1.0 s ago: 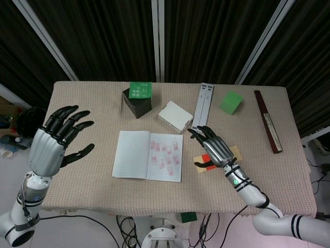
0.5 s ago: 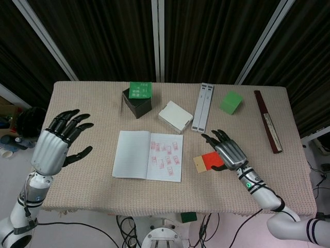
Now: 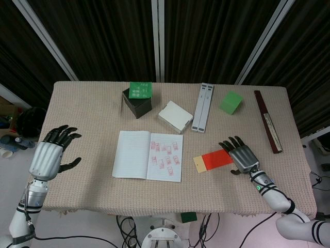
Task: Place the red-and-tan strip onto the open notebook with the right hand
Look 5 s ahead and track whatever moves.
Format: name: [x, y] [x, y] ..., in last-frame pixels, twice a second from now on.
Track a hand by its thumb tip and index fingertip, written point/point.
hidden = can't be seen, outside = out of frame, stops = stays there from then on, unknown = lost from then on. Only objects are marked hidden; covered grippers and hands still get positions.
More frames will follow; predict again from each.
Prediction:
red-and-tan strip: [218, 159] [218, 159] [218, 158] [220, 157] [207, 153] [181, 152] [167, 155] [161, 157] stops
left robot hand: [80, 159]/[81, 136] [80, 160]/[81, 137] [81, 160]/[81, 138] [81, 161]/[81, 138] [80, 161]/[80, 138] [74, 162]/[73, 139] [69, 164]/[67, 141] [67, 165]/[64, 142] [67, 165]/[63, 143] [69, 165]/[65, 143] [70, 165]/[66, 143]
right robot hand: [232, 171]/[219, 144] [223, 167]/[214, 147] [222, 165]/[215, 148] [224, 164]/[217, 148] [213, 159]/[202, 144] [185, 154]/[173, 146] [168, 155]/[156, 151] [162, 153]/[149, 151] [166, 151]/[152, 145] [180, 153]/[169, 147] [184, 154]/[174, 148]

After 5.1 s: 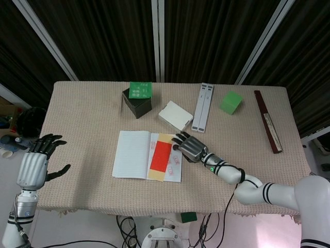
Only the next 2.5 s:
left robot hand: [70, 165]/[66, 143] [69, 165]/[65, 143] [69, 166]/[65, 143] [68, 166]/[64, 144] [67, 166]/[63, 143] [59, 165]/[55, 143]
right robot hand: [184, 154]/[174, 148] [179, 154]/[171, 147] [176, 153]/[166, 146] [175, 153]/[165, 146] [191, 151]/[180, 137] [246, 149]/[243, 120]

